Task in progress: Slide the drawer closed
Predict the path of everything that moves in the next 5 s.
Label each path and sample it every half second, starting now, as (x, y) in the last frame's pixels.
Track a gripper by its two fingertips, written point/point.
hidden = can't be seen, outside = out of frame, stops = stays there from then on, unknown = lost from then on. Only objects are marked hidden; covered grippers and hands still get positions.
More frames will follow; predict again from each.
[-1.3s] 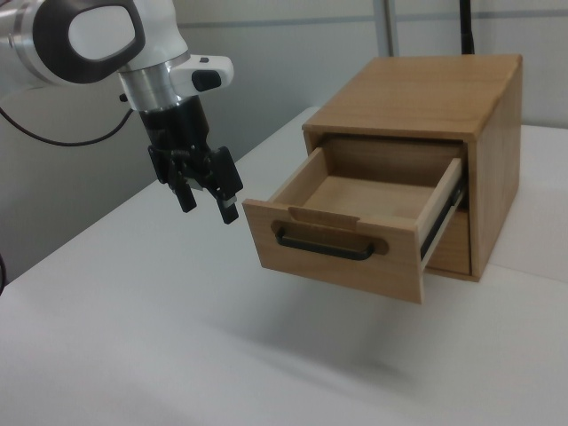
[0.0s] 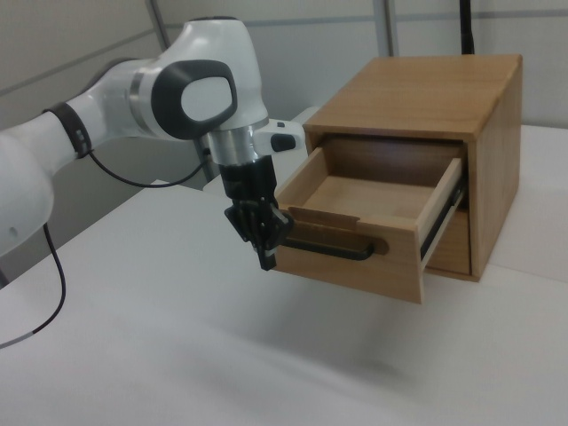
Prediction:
wooden drawer with black handle: (359, 216) (367, 205) (375, 194) (385, 177) (390, 170) stops
black robot gripper: (264, 265)/(270, 267) (290, 243)/(295, 245) (316, 221)/(320, 224) (346, 190)/(350, 193) (362, 179)/(367, 181) (349, 185)/(354, 187) (320, 190)/(325, 193) (254, 223)/(259, 225) (209, 243)/(221, 246) (191, 248)/(218, 253) (173, 252)/(215, 259)

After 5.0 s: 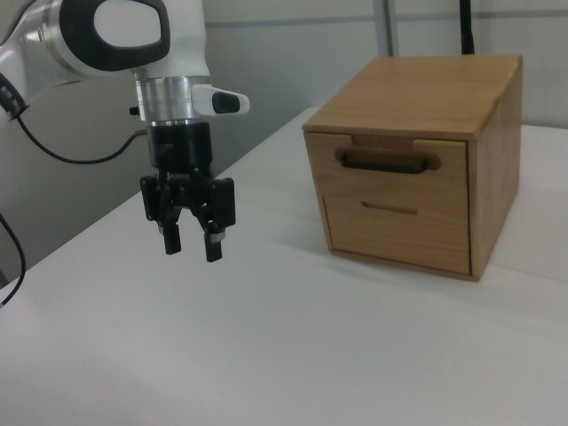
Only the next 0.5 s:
black robot gripper: (173, 252)/(215, 259) (195, 219)/(238, 227)

